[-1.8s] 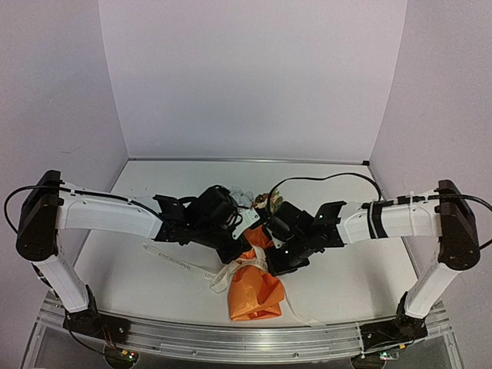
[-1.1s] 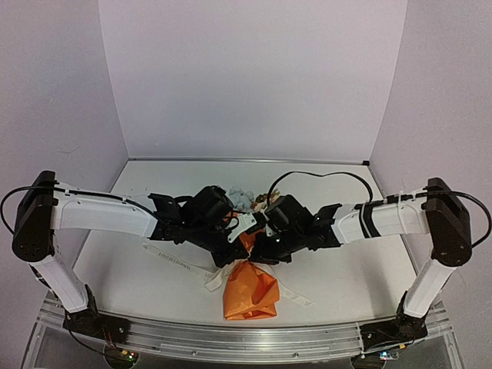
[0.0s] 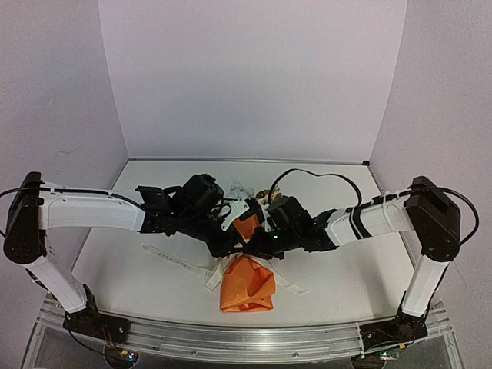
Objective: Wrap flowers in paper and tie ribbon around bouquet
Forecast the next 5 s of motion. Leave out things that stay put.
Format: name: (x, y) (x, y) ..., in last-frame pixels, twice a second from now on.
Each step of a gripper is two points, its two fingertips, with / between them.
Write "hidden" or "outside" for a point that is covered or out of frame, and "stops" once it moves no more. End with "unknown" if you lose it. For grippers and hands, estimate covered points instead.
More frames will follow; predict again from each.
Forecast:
left gripper: (241, 250)/(235, 254) (240, 249)/(236, 253) (240, 249)/(236, 252) (242, 248)/(240, 251) (249, 246)/(247, 249) (256, 245)/(254, 247) (262, 240)/(259, 242) (260, 229)/(258, 232) (257, 233)/(255, 237) (253, 237)/(252, 240) (254, 235)/(252, 239)
right gripper: (243, 249)/(244, 253) (243, 249)/(244, 253) (243, 250)/(244, 253) (246, 251)/(248, 254) (255, 253)/(256, 256) (263, 255)/(265, 259) (272, 258)/(274, 262) (273, 259)/(277, 264) (267, 261)/(272, 267) (263, 266)/(268, 271) (253, 265)/(257, 270)

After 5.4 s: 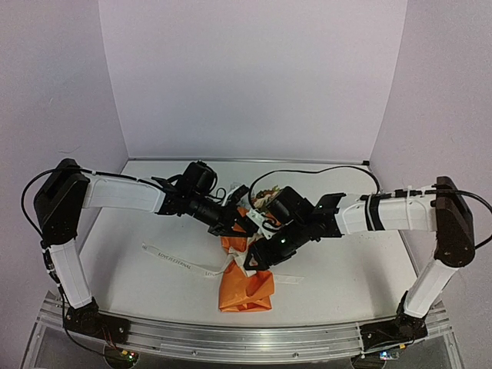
left gripper: (254, 233)/(252, 237) (254, 233)/(251, 237) (249, 237)/(247, 240) (239, 240)/(237, 243) (236, 241)/(235, 244) (235, 241)/(234, 244) (235, 241)/(234, 244) (235, 241)/(234, 244) (234, 240)/(233, 243) (226, 241)/(225, 244) (221, 242)/(221, 245)
right gripper: (244, 265)/(248, 271) (247, 262)/(249, 266) (258, 269)/(260, 272) (266, 266)/(268, 270) (263, 272)/(266, 276) (259, 277)/(263, 281) (258, 280)/(262, 284) (259, 282)/(263, 287) (260, 278)/(264, 281) (262, 272)/(267, 276) (267, 273)/(272, 278)

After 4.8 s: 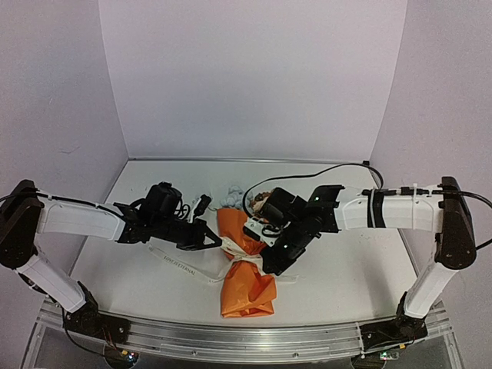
left gripper: (222, 242)/(221, 245) (221, 241)/(220, 245) (221, 242)/(220, 245) (221, 243)/(221, 246) (220, 242)/(219, 245) (213, 241)/(212, 244) (206, 241)/(205, 244) (206, 240)/(205, 243) (209, 238)/(208, 241) (212, 235)/(211, 238) (213, 235)/(213, 239)
right gripper: (263, 269)/(268, 274) (272, 277)/(275, 282) (265, 280)/(269, 285) (259, 280)/(264, 284) (259, 277)/(263, 281) (268, 279)/(271, 283) (276, 274)/(280, 278) (280, 268)/(284, 272) (281, 271)/(285, 276) (282, 274)/(286, 279) (274, 266)/(280, 272)

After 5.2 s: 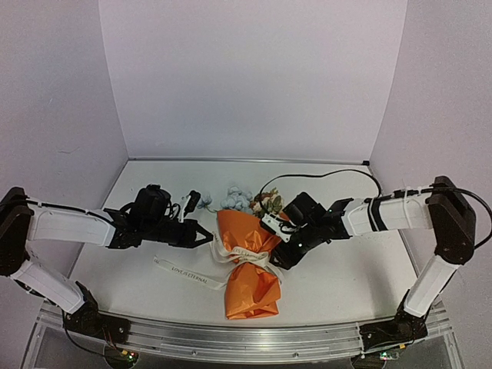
left gripper: (214, 236)/(213, 239) (214, 234)/(214, 237) (216, 235)/(215, 238) (226, 237)/(224, 242) (226, 237)/(224, 244) (226, 254)/(225, 260) (230, 255)/(228, 261) (231, 250)/(229, 254) (227, 247)/(226, 251) stops
right gripper: (270, 261)/(276, 267) (266, 262)/(272, 270) (270, 263)/(276, 269) (287, 261)/(295, 269) (306, 262)/(316, 272) (310, 262)/(320, 273) (312, 261)/(322, 272) (313, 261)/(323, 272) (312, 255)/(322, 266) (301, 255)/(310, 265) (279, 267)/(287, 275)

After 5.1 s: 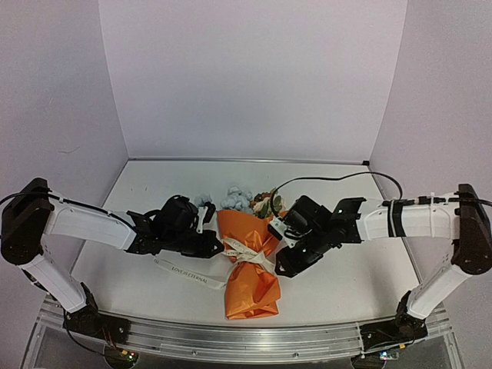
right gripper: (275, 270)/(282, 277) (269, 268)/(274, 274) (269, 268)/(273, 272) (274, 266)/(278, 271) (276, 264)/(282, 269) (280, 270)/(286, 276) (275, 268)/(281, 277) (273, 264)/(278, 271) (269, 257)/(273, 264) (274, 259)/(279, 265) (274, 260)/(278, 266)

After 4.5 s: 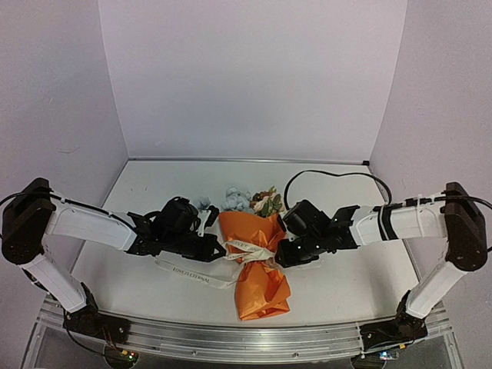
right gripper: (274, 259)/(279, 265) (274, 260)/(278, 266) (272, 262)/(277, 267) (267, 263)/(271, 269) (276, 259)/(281, 266) (284, 256)/(290, 264) (272, 272)/(278, 278) (263, 268)/(268, 274) (265, 261)/(269, 267) (268, 256)/(271, 262) (259, 259)/(262, 264)

